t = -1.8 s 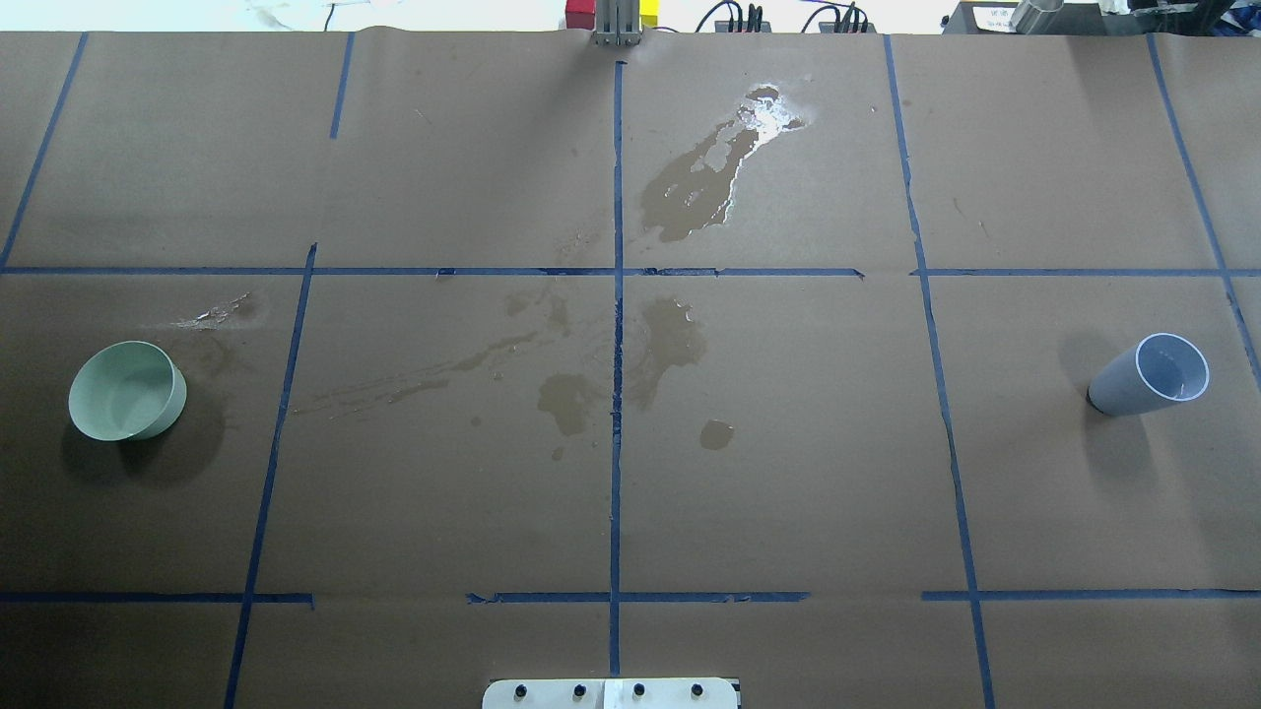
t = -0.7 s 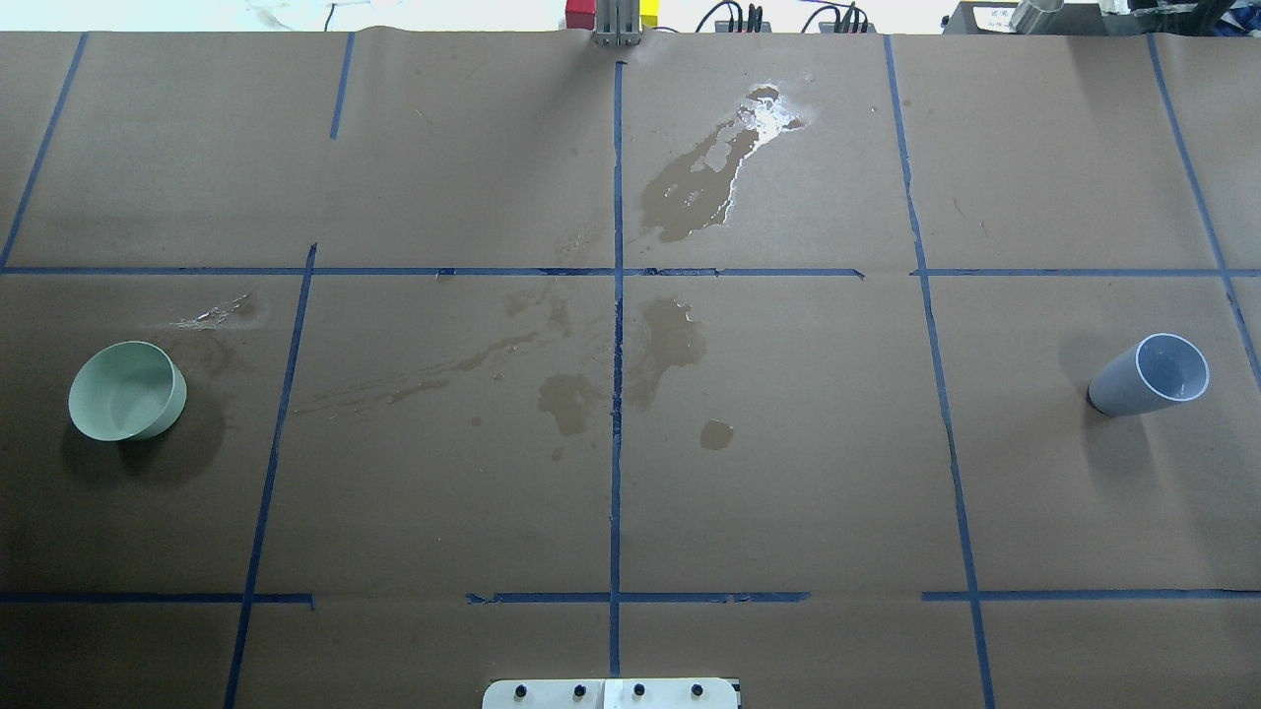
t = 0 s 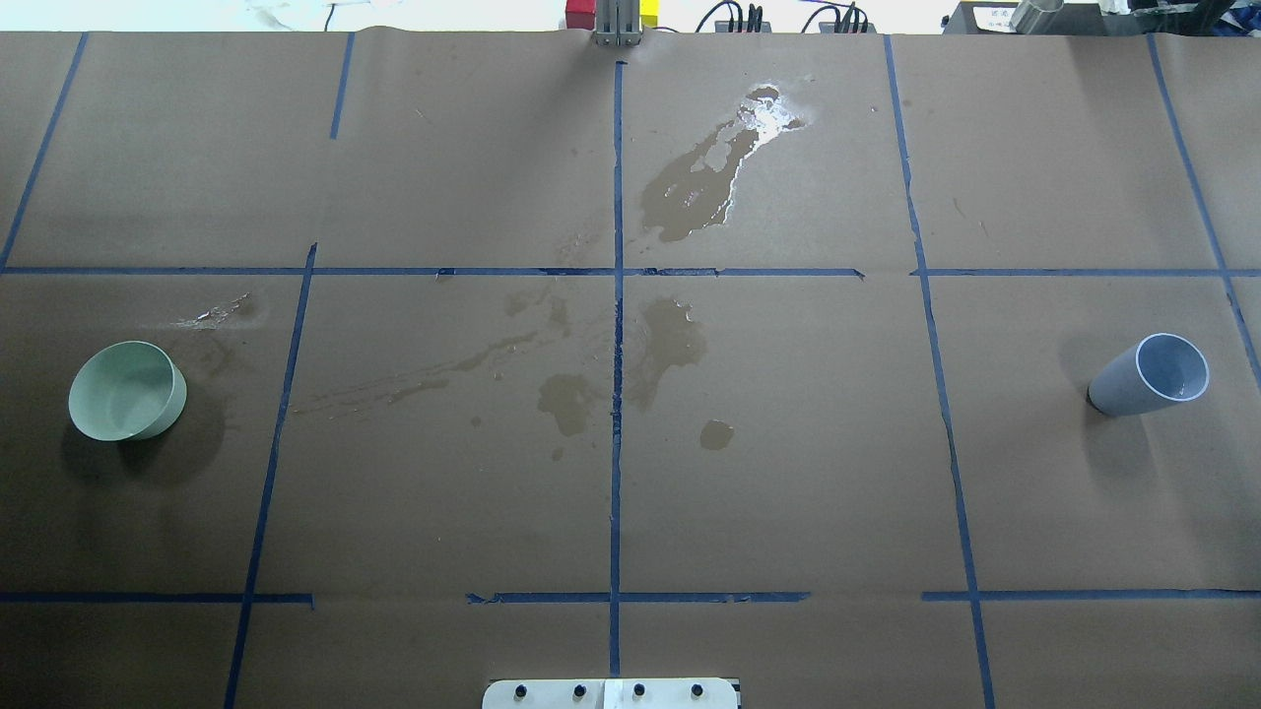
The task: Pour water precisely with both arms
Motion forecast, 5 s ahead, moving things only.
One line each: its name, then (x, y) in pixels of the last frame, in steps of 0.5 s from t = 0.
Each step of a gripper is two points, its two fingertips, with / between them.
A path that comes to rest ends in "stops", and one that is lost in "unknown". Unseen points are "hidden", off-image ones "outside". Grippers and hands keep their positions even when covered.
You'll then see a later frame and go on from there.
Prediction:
mint green bowl: (128, 392) (128, 392) (128, 392) (128, 392) (170, 356) (234, 302) (317, 271) (444, 295) (572, 318) (619, 327) (619, 327)
robot's left gripper: outside outside/(30, 323) (32, 371)/(94, 367) (68, 384)/(111, 382) (108, 381)/(111, 381) (165, 324)/(166, 324) (321, 267)/(323, 267) (526, 320)/(528, 320) (572, 340)/(580, 339) (524, 324)/(578, 316) (388, 288)/(462, 286)

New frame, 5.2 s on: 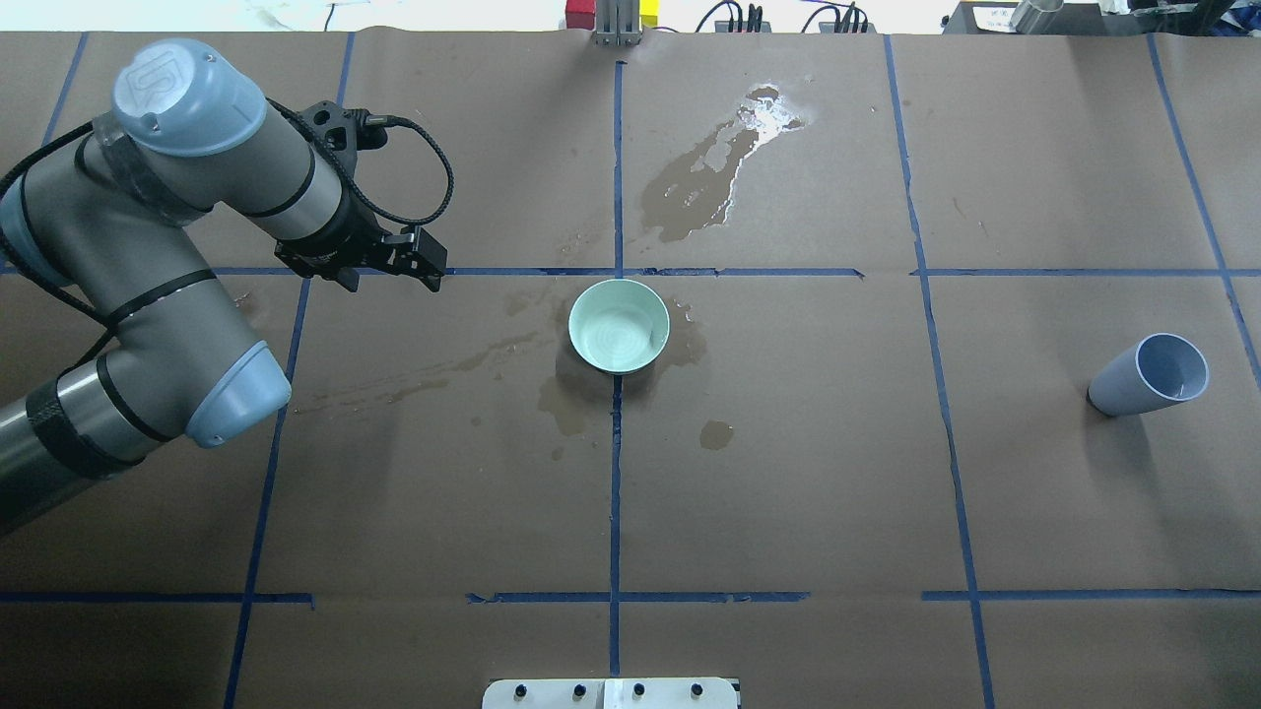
robot's right gripper: outside outside (1235, 367)/outside (1186, 392)/(1259, 385) (1143, 410)/(1218, 401) (1132, 422)/(1206, 410) (1109, 421)/(1182, 406) (1101, 408)/(1172, 394) (1083, 400)/(1153, 387) stops

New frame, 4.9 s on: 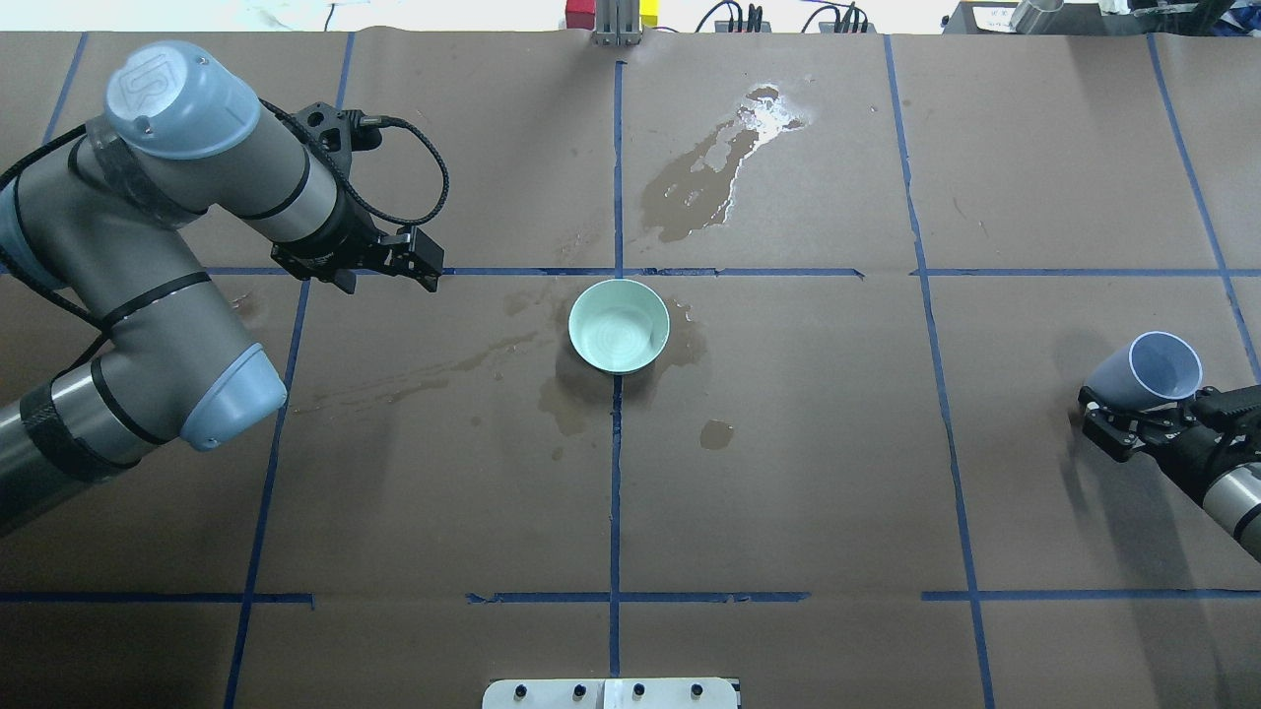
tall blue cup: (1143, 372) (1143, 368) (1143, 364) (1139, 320) (1042, 280) (944, 241) (838, 234) (740, 247) (705, 265) (696, 278) (690, 289)
robot's right gripper: (1084, 395)/(1154, 381) (1084, 387)/(1152, 375) (1087, 377)/(1143, 367) (1078, 336)/(1139, 318) (997, 283)/(1059, 258) (896, 254)/(955, 228) (806, 252)/(864, 226) (725, 269)/(778, 240) (700, 287)/(747, 254) (700, 297)/(741, 263) (699, 303)/(737, 269)

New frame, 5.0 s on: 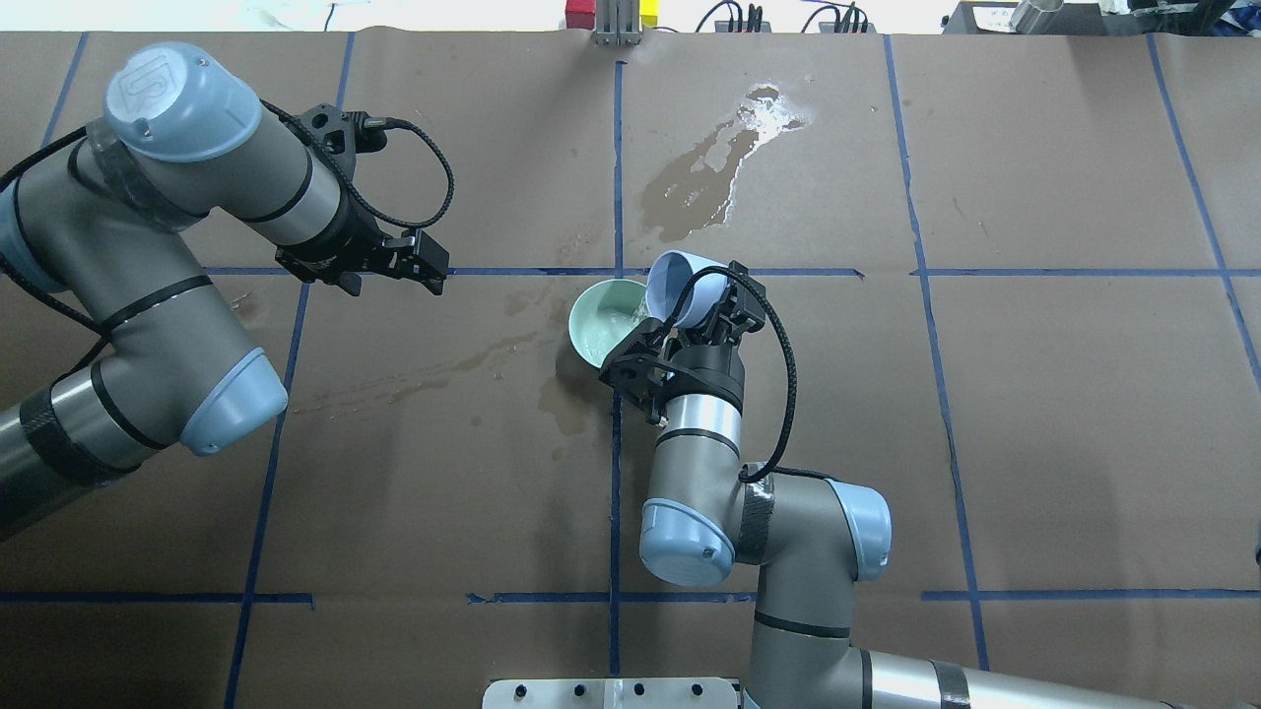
tall blue cup: (690, 289) (690, 289) (690, 289) (690, 289) (690, 289) (690, 288) (690, 288) (682, 268) (684, 245) (712, 214) (911, 215)
robot's right gripper: (700, 303)/(737, 269) (700, 303)/(737, 268) (700, 303)/(736, 267) (700, 301)/(736, 266) (700, 301)/(736, 265) (701, 300)/(736, 265) (699, 299)/(735, 263) (689, 284)/(731, 249) (684, 265)/(738, 234) (724, 242)/(791, 226) (868, 241)/(934, 228)

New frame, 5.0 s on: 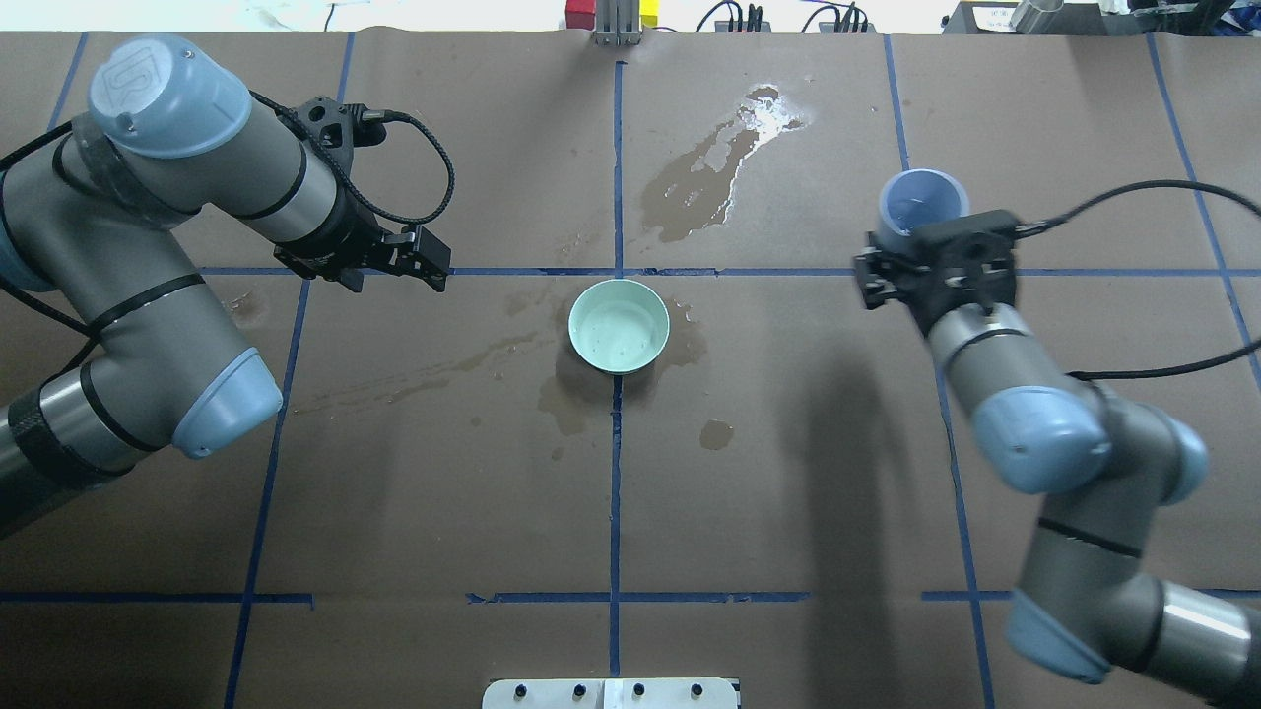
tall blue cup: (920, 215) (1022, 224) (1071, 260) (1116, 288) (1128, 301) (1121, 308) (1113, 316) (1107, 321) stops
robot's right gripper: (875, 241)/(941, 228) (985, 260)/(1049, 247) (1040, 291)/(1100, 280) (1074, 311)/(1133, 300) (1073, 321)/(1132, 310) (1062, 331)/(1120, 319) (1058, 334)/(1115, 323) (1054, 337)/(1121, 323) (1055, 341)/(1124, 327) (1072, 373)/(1137, 357) (1126, 407)/(1187, 388)

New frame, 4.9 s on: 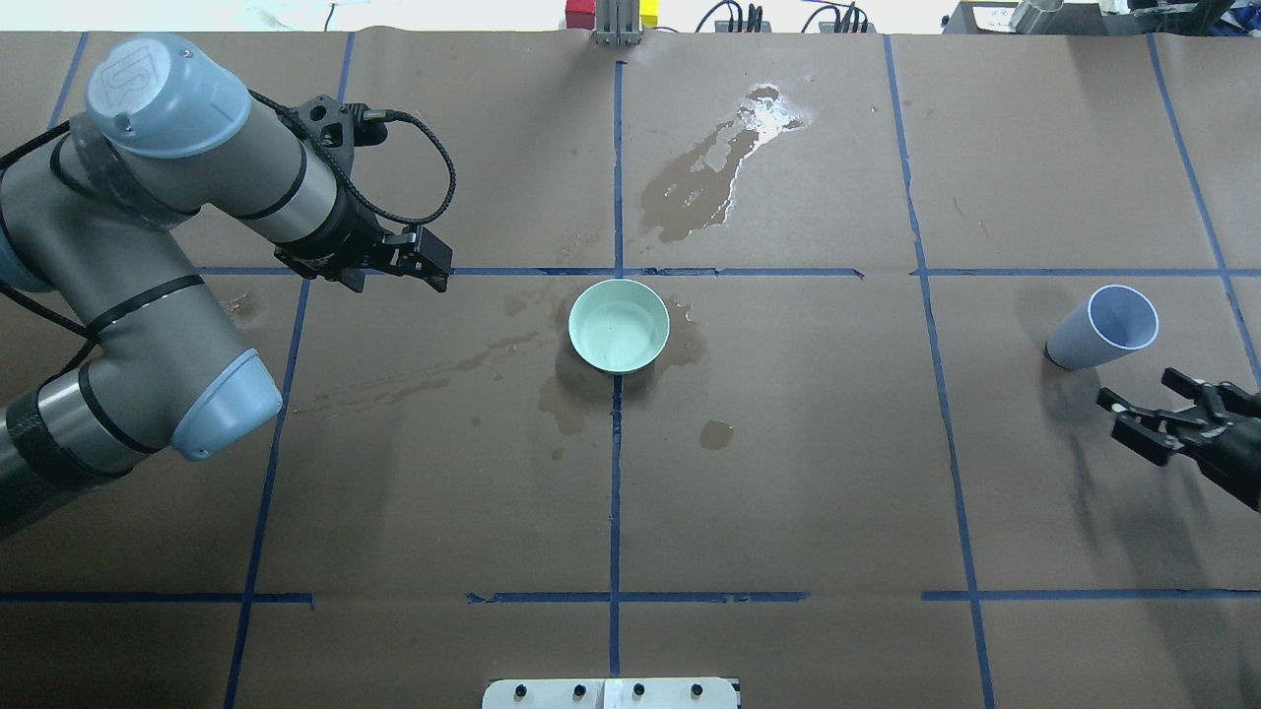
mint green bowl: (619, 327) (619, 327) (619, 327) (619, 327) (619, 327) (619, 327) (619, 327) (619, 327) (624, 327) (612, 300) (490, 241)
robot's left gripper: (366, 284)/(441, 284) (365, 284)/(441, 284) (365, 284)/(441, 284) (373, 283)/(448, 283) (419, 281)/(495, 275) (469, 300)/(543, 292) (516, 327)/(586, 316) (546, 342)/(606, 330) (574, 345)/(588, 342) (572, 317)/(574, 317) (458, 253)/(460, 253)
robot's right gripper: (1103, 397)/(1165, 379) (1162, 422)/(1223, 402) (1223, 388)/outside outside outside outside outside stops

